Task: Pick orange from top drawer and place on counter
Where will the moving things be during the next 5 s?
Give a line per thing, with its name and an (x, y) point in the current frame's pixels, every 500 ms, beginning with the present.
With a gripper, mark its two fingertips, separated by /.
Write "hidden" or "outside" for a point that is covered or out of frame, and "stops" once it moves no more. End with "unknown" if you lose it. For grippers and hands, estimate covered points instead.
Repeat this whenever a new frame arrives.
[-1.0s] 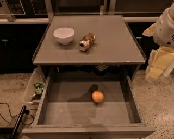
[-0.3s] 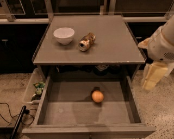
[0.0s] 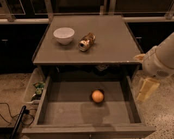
orange: (98, 96) (98, 96) (98, 96) (98, 96) (98, 96) (98, 96) (98, 96) (98, 96) (98, 96) (100, 96) (108, 87)
robot gripper: (138, 102)/(134, 58) (131, 103)/(129, 61) (121, 105)/(123, 67) (111, 106)/(115, 74) (104, 109)/(108, 79) (100, 111)/(104, 81) (97, 112)/(101, 83) (95, 108)/(97, 87) (95, 103)/(96, 90) (97, 103)/(99, 89) (105, 95)/(106, 80)

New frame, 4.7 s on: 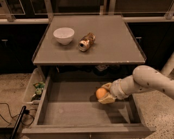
orange: (102, 94) (111, 84) (116, 75) (119, 67) (121, 60) (120, 47) (118, 35) (115, 31) (114, 36) (114, 41) (114, 42)
robot gripper: (99, 101)/(101, 87) (109, 92)/(109, 76) (114, 84)/(114, 68) (116, 77)/(117, 60) (119, 69)/(120, 52) (117, 55)/(119, 40) (115, 42)/(117, 29) (112, 38)/(114, 26) (111, 43)/(113, 31) (111, 48)/(113, 36) (111, 49)/(113, 37)

